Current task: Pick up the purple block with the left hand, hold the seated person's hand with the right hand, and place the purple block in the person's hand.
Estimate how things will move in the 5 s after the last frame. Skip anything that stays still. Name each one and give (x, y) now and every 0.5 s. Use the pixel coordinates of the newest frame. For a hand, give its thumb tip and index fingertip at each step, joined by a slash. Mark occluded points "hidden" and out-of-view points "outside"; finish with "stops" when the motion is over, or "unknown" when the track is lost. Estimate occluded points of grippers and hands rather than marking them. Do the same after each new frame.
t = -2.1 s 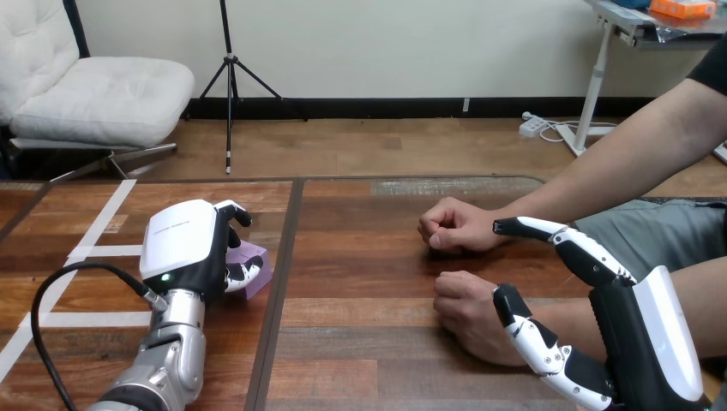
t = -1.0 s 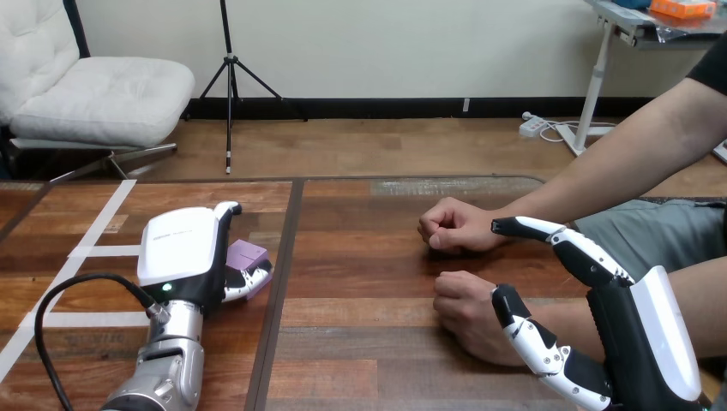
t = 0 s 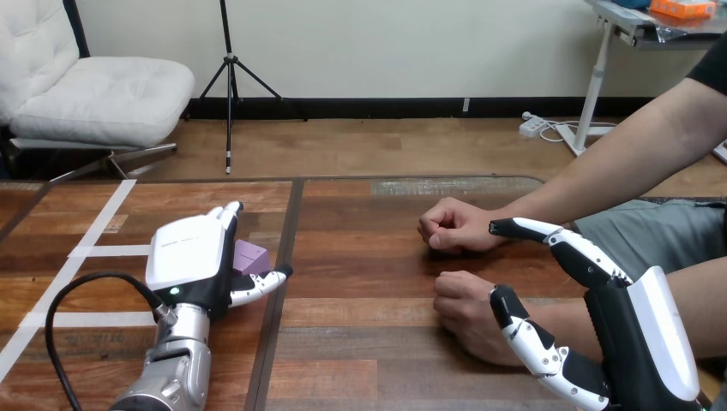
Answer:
left robot hand: (290, 270)/(241, 204) (288, 276)/(241, 215) (286, 281)/(241, 226) (284, 286)/(241, 236) (288, 286)/(245, 236) (289, 285)/(245, 236) (290, 284)/(245, 235) (289, 282)/(247, 235) (286, 280)/(248, 234) (281, 277)/(250, 231) (274, 273)/(248, 227)
right robot hand: (498, 288)/(490, 227) (498, 288)/(490, 227) (498, 288)/(490, 227) (499, 288)/(491, 227) (500, 291)/(492, 232) (503, 295)/(495, 236) (507, 300)/(499, 240) (509, 301)/(501, 241) (512, 304)/(505, 243) (515, 308)/(508, 248) (518, 312)/(511, 252)

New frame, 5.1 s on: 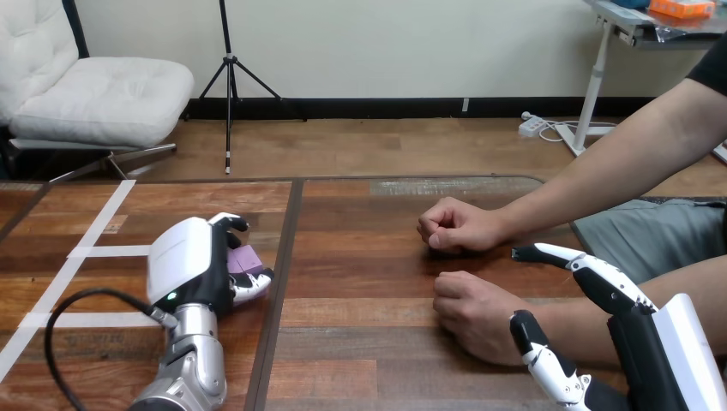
left robot hand: (273, 272)/(248, 226) (268, 267)/(236, 227) (270, 265)/(233, 233) (272, 265)/(234, 236) (275, 266)/(235, 238) (276, 267)/(235, 237) stops

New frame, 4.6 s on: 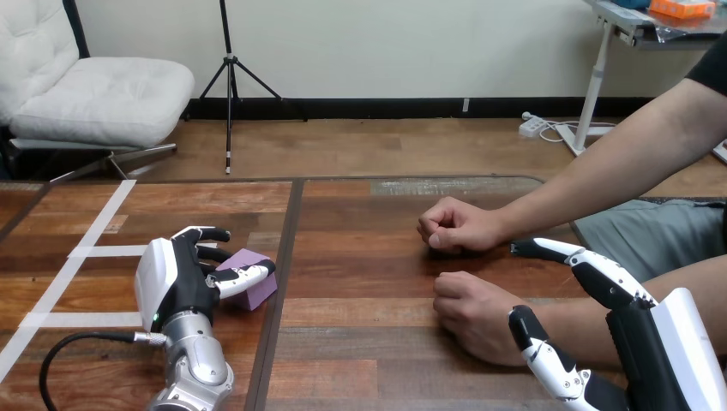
purple block: (245, 279) (245, 279) (245, 279) (247, 279) (250, 277) (254, 274) (258, 267) (263, 258) (272, 249) (281, 241) (287, 237)
left robot hand: (273, 265)/(229, 236) (274, 265)/(229, 236) (274, 265)/(230, 236) (275, 264)/(232, 236) (278, 263)/(235, 235) (281, 259)/(238, 232) (283, 252)/(240, 226) (287, 243)/(242, 217) (295, 235)/(248, 208) (303, 227)/(254, 199) (308, 225)/(260, 195)
right robot hand: (517, 309)/(510, 248) (517, 309)/(510, 248) (517, 309)/(510, 248) (517, 308)/(510, 246) (518, 306)/(511, 244) (517, 304)/(510, 241) (516, 302)/(510, 239) (515, 300)/(510, 236) (513, 299)/(509, 234) (511, 297)/(508, 232) (509, 293)/(505, 227)

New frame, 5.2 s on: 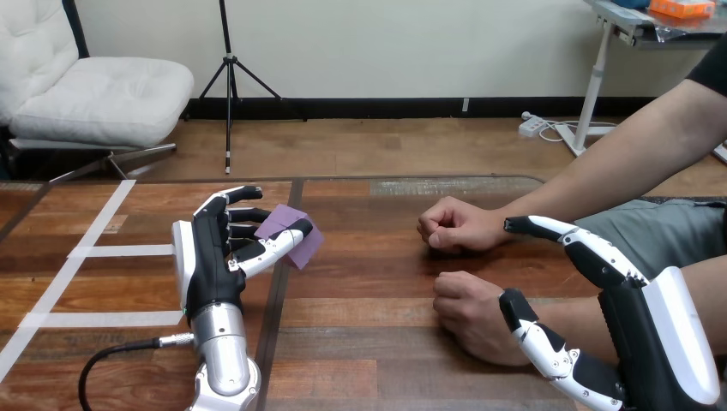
purple block: (290, 236) (295, 234) (300, 230) (310, 227) (324, 234) (332, 236) (339, 236) (343, 237) stops
left robot hand: (310, 224)/(262, 193) (315, 221)/(268, 190) (319, 219)/(273, 185) (328, 218)/(282, 181) (342, 226)/(296, 186) (349, 230)/(303, 187) (356, 231)/(310, 186) stops
right robot hand: (508, 292)/(504, 225) (508, 292)/(505, 226) (509, 291)/(511, 220) (504, 302)/(515, 225) (504, 326)/(521, 227) (525, 352)/(534, 238) (543, 359)/(542, 248) (552, 365)/(543, 261) (558, 374)/(542, 275) (564, 383)/(542, 290) (566, 384)/(537, 294)

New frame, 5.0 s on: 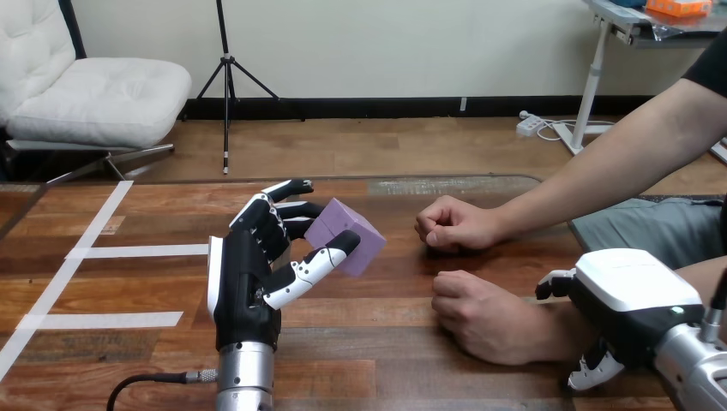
purple block: (345, 237) (345, 234) (344, 238) (343, 241) (344, 242) (344, 244) (341, 245) (340, 247) stops
left robot hand: (358, 236)/(312, 186) (358, 234)/(312, 182) (357, 241)/(312, 184) (356, 244)/(311, 184) (357, 246)/(313, 185) (356, 248)/(312, 188) (352, 249)/(308, 186) (351, 251)/(307, 188) stops
right robot hand: (566, 384)/(537, 294) (567, 385)/(538, 297) (569, 385)/(543, 300) (572, 385)/(547, 300) (575, 382)/(551, 299) (575, 376)/(555, 296) (574, 370)/(557, 293) (572, 366)/(556, 292) (570, 362)/(554, 293) stops

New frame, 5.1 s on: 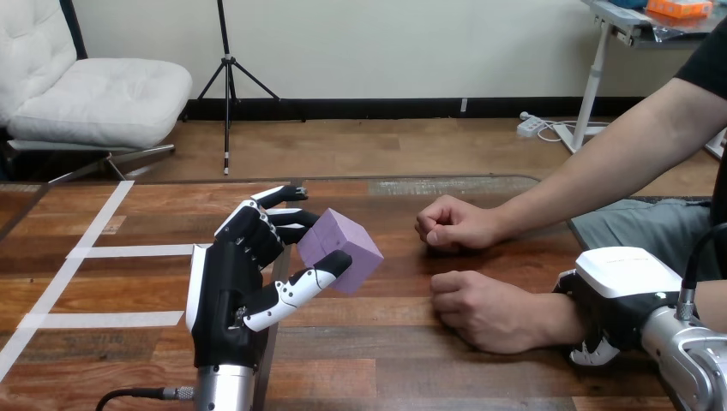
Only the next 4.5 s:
human hand (nearer) on the right: (438, 276)/(436, 287) (437, 276)/(435, 287) (436, 276)/(434, 287) (437, 275)/(435, 287) (436, 273)/(432, 287) (432, 273)/(424, 285) (430, 274)/(414, 284) (429, 276)/(408, 290) (422, 279)/(400, 304) (418, 282)/(394, 313)

